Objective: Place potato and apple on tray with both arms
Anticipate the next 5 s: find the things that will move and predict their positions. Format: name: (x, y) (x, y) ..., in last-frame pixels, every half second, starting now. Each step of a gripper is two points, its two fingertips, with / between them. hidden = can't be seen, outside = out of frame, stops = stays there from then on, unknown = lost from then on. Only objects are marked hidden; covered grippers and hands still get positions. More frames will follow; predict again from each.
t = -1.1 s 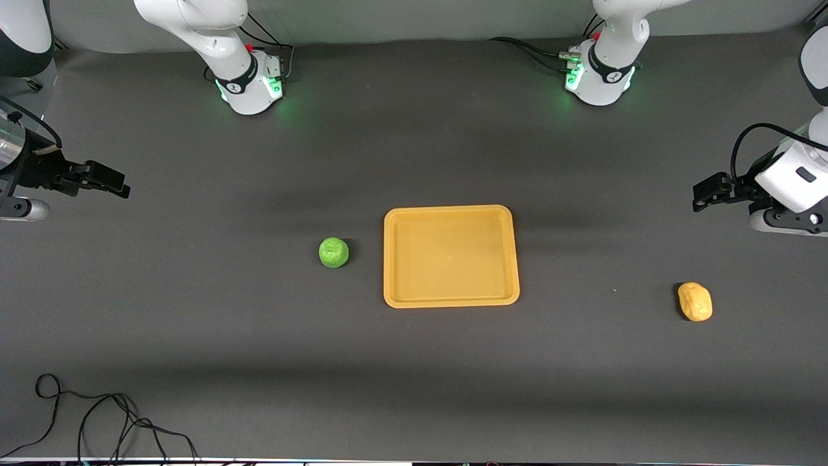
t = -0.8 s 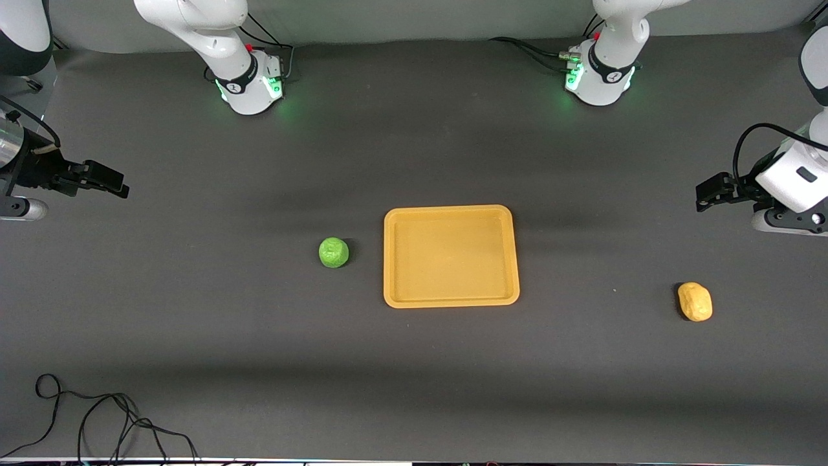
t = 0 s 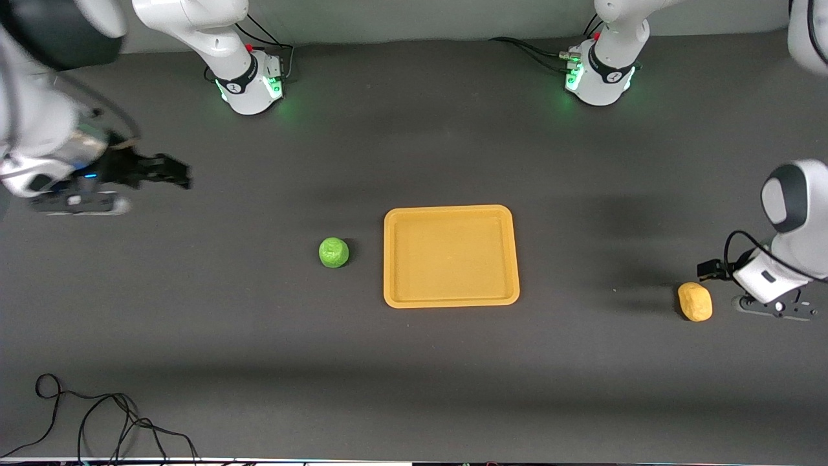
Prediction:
green apple: (334, 252) (334, 252) (334, 252) (334, 252) (334, 252) (325, 256) (297, 235) (294, 223) (392, 202) (432, 232) (439, 245)
yellow potato: (695, 302) (695, 302) (690, 303) (589, 305) hidden hidden (494, 263) stops
robot's left gripper: (703, 278)/(747, 283) (680, 297)/(717, 303) (681, 301)/(702, 305) (580, 307)/(603, 305) (494, 281)/(516, 279) (484, 263)/(504, 261) (481, 263)/(515, 261) (560, 265)/(602, 262) (626, 237)/(675, 239) (689, 220)/(745, 229) (703, 223)/(760, 235)
robot's right gripper: (143, 185)/(189, 185) (254, 164)/(299, 167) (285, 203)/(323, 206) (309, 236)/(342, 239) (315, 251)/(345, 253) (315, 258)/(338, 260) (280, 233)/(308, 236) (274, 221)/(304, 224) (374, 205)/(404, 209) (416, 232)/(443, 237) (432, 248)/(455, 252)

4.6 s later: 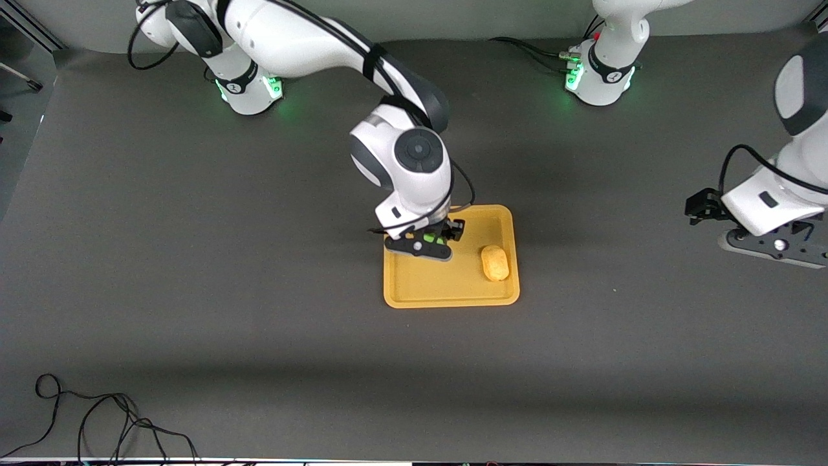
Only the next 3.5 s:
green apple: (436, 237) (439, 247) (441, 254) stops
robot's left gripper: (695, 221)/(752, 232) (704, 222)/(761, 233) (713, 216)/(772, 226) (733, 215)/(793, 223) (746, 215)/(805, 221) (742, 209)/(800, 217) (740, 208)/(799, 217) (726, 209)/(783, 220)
robot's right gripper: (418, 237)/(445, 242) (432, 250)/(455, 254) (426, 256)/(458, 260) (400, 235)/(441, 243) (289, 208)/(337, 215) (145, 192)/(194, 195) (69, 197)/(118, 200) (67, 197)/(117, 200)

